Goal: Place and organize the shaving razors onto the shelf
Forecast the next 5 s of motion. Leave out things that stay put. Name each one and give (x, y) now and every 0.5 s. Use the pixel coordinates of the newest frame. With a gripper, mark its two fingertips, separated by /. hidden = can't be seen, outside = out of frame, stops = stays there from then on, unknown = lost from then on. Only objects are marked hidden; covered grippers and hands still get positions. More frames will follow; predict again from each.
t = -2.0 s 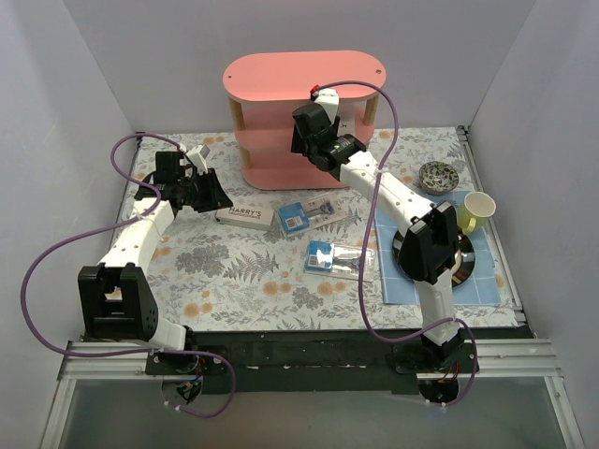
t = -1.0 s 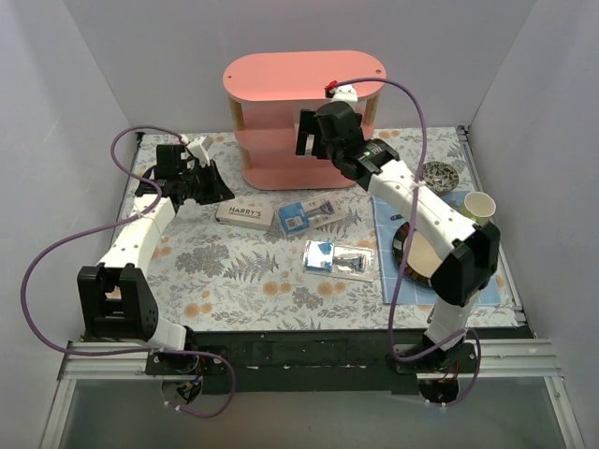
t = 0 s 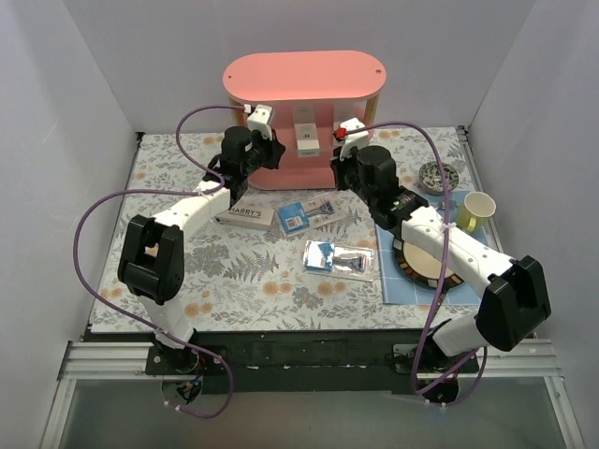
white Harry's razor box: (244, 216) (244, 216) (244, 216) (244, 216) (244, 216) (244, 216) (244, 216) (244, 216) (242, 219) (246, 229) (255, 233)
robot's left gripper: (284, 147)/(285, 147) (289, 131)/(290, 131) (292, 125)/(294, 125) (294, 126)/(295, 126) (287, 128)/(288, 128) (240, 144)/(271, 153) (187, 190)/(221, 191) (172, 198)/(206, 195) (180, 200)/(212, 197) (192, 210)/(222, 213) (208, 202)/(224, 236)
robot's right gripper: (333, 163)/(333, 163) (321, 166)/(321, 166) (311, 155)/(311, 155) (305, 153)/(305, 153) (300, 147)/(300, 147) (296, 167)/(314, 154) (264, 229)/(276, 205) (253, 227)/(263, 203) (257, 236)/(262, 218) (258, 244)/(263, 231) (279, 238)/(279, 234)

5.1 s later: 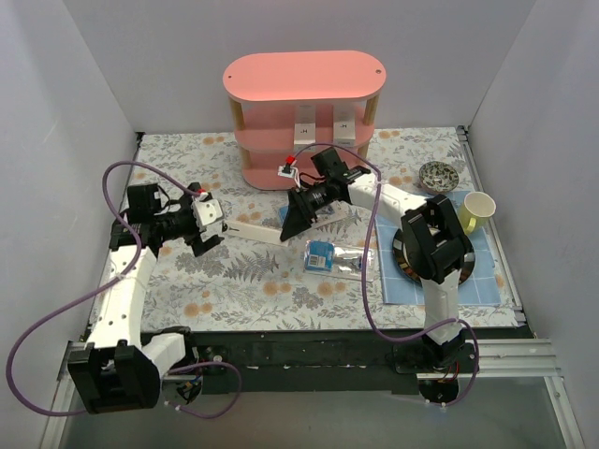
white Harry's razor box: (256, 233) (260, 228) (261, 229) (266, 250) (264, 273) (262, 283) (262, 283) (262, 283) (264, 276) (266, 265) (269, 255)
robot's left gripper: (212, 203)/(225, 238) (238, 201)/(241, 238) (256, 219)/(256, 236) (258, 253)/(257, 260) (257, 272)/(256, 278) (256, 267)/(258, 277) (239, 228)/(246, 245) (217, 202)/(237, 221) (204, 199)/(228, 215) (200, 193)/(226, 210) (220, 187)/(223, 188)
robot's right gripper: (280, 238)/(280, 235) (284, 231)/(282, 232) (285, 233)/(284, 233) (296, 234)/(295, 225) (308, 238)/(311, 221) (310, 239)/(318, 217) (296, 270)/(296, 239) (287, 292)/(285, 265) (280, 275)/(282, 267) (280, 252)/(292, 251) (290, 235)/(308, 227)

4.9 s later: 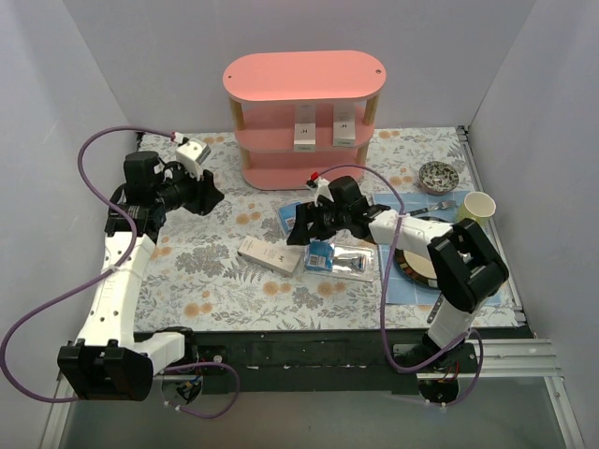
white Harry's razor box: (269, 255) (269, 255) (269, 255) (269, 255) (269, 255) (269, 255) (269, 255) (267, 248) (240, 237) stops
robot's left gripper: (214, 189)/(224, 194) (267, 161)/(268, 161) (276, 146)/(278, 147) (253, 152)/(254, 152) (241, 165)/(243, 166) (197, 194)/(231, 189) (155, 214)/(189, 200) (147, 212)/(179, 197) (154, 214)/(186, 200) (185, 238)/(215, 227) (220, 242)/(251, 238)
robot's right gripper: (288, 241)/(306, 235) (317, 200)/(317, 200) (314, 164)/(314, 164) (308, 149)/(308, 149) (305, 145)/(305, 145) (276, 243)/(289, 216) (263, 266)/(275, 244) (266, 256)/(279, 244) (224, 233)/(250, 232) (293, 191)/(317, 187) (327, 212)/(352, 194)

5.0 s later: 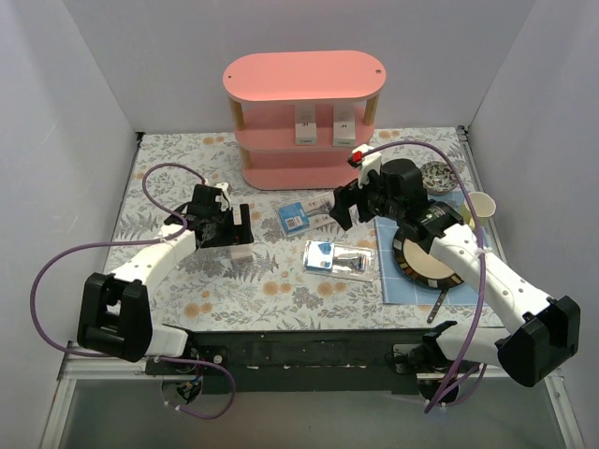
white Harry's razor box: (239, 237) (239, 237) (239, 237) (239, 237) (236, 235) (241, 189) (253, 154) (261, 132) stops
robot's left gripper: (221, 242)/(251, 239) (226, 243)/(256, 241) (225, 250)/(252, 248) (227, 254)/(249, 252) (229, 254)/(247, 253) (223, 218)/(242, 220) (240, 172)/(259, 175) (247, 154)/(265, 156) (245, 148)/(264, 150) (242, 146)/(265, 149) (235, 139)/(264, 143)
robot's right gripper: (331, 211)/(356, 193) (345, 213)/(371, 198) (344, 216)/(370, 202) (343, 215)/(368, 201) (342, 215)/(368, 202) (344, 217)/(369, 203) (344, 216)/(370, 203) (348, 221)/(374, 208) stops

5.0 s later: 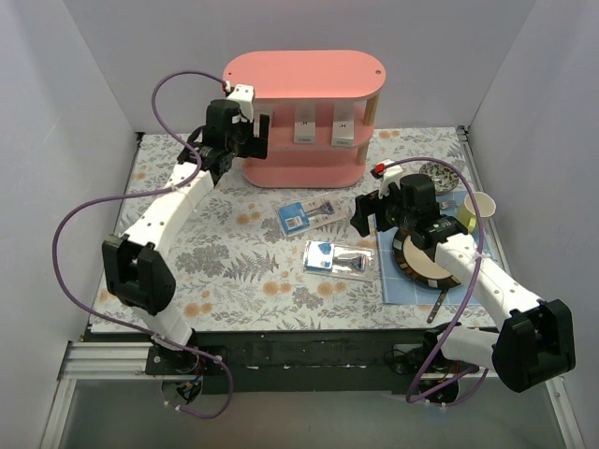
blue razor blister pack: (340, 260) (340, 260) (340, 260) (340, 260) (340, 260) (340, 260) (340, 260) (340, 260) (339, 260) (335, 236) (346, 191)
robot's left gripper: (234, 138)/(265, 143) (238, 160)/(239, 161) (247, 165)/(249, 166) (254, 158)/(255, 159) (258, 153)/(259, 153) (260, 147)/(261, 148) (248, 161)/(261, 166) (237, 203)/(260, 215) (237, 209)/(261, 220) (244, 222)/(267, 226) (243, 213)/(267, 218)
robot's right gripper: (352, 220)/(378, 207) (351, 223)/(376, 210) (352, 223)/(377, 210) (352, 221)/(378, 208) (352, 222)/(377, 209) (351, 222)/(376, 208) (351, 225)/(374, 208) (347, 262)/(351, 243) (343, 260)/(343, 260) (338, 237)/(338, 237) (350, 187)/(350, 187)

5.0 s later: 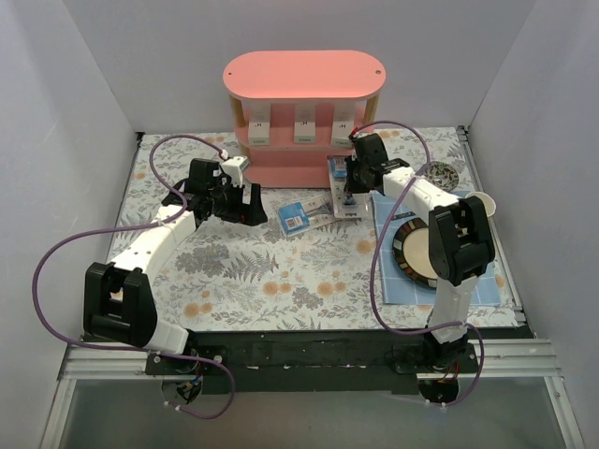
robot's left gripper: (243, 213)/(267, 218) (240, 211)/(265, 217) (242, 210)/(266, 216) (244, 203)/(268, 210) (244, 202)/(268, 209) (242, 201)/(267, 209) (238, 203)/(263, 210) stops
robot's right gripper: (350, 188)/(350, 188) (342, 183)/(348, 183) (340, 177)/(354, 177) (346, 184)/(363, 181) (338, 138)/(368, 135) (329, 135)/(360, 133) (327, 135)/(354, 134) (332, 134)/(352, 134) (337, 137)/(356, 137) stops

